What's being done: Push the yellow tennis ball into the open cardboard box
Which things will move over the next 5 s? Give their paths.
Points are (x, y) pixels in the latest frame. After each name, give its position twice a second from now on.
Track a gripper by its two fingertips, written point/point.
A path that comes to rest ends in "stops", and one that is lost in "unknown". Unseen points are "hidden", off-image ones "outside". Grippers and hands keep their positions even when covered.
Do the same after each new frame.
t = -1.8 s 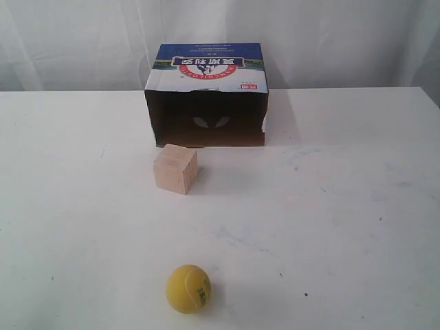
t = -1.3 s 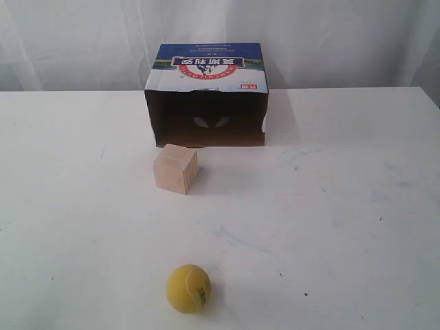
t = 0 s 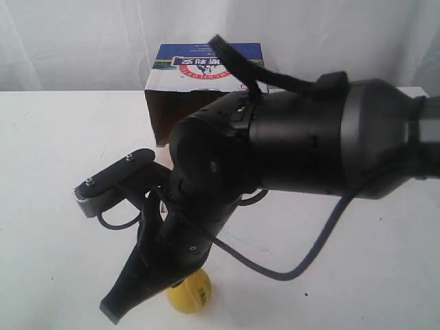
yellow tennis ball: (189, 289) (192, 286) (211, 266) (239, 232) (259, 195) (271, 166) (273, 152) (273, 152) (274, 157) (265, 157) (255, 156)
robot's right gripper: (162, 274)/(162, 274) (177, 283)/(177, 283) (219, 240)/(219, 240) (250, 174)/(250, 174) (262, 185)/(262, 185) (270, 163)/(270, 163) (320, 105)/(321, 105) (307, 130)/(307, 130) (292, 146)/(292, 146) (263, 142)/(263, 142) (257, 134)/(257, 134)

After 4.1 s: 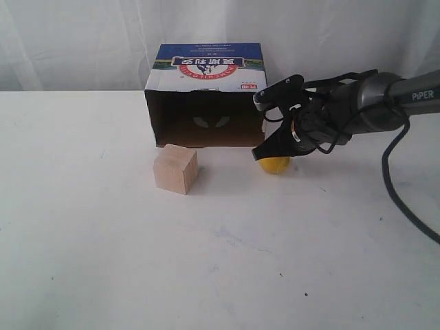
yellow tennis ball: (274, 157) (263, 157) (254, 155) (247, 149) (232, 139) (209, 117) (187, 94) (184, 110) (194, 122) (191, 125) (187, 110)
robot's right gripper: (288, 146)/(288, 146) (259, 141)/(259, 141) (258, 134)/(258, 134) (261, 124)/(261, 124) (235, 161)/(235, 161) (238, 90)/(238, 90) (249, 128)/(249, 128) (282, 168)/(282, 168) (323, 175)/(323, 175) (352, 148)/(352, 148) (431, 158)/(431, 158)

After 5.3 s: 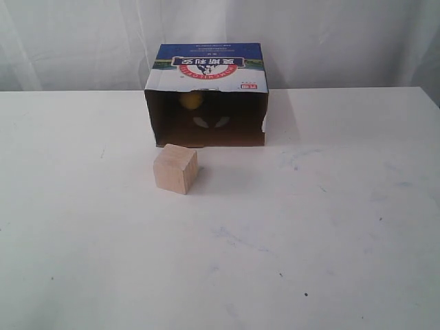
yellow tennis ball: (191, 98) (192, 96) (193, 93) (182, 99) (182, 103) (193, 102) (187, 99) (180, 95) (178, 93) (181, 95) (184, 98)

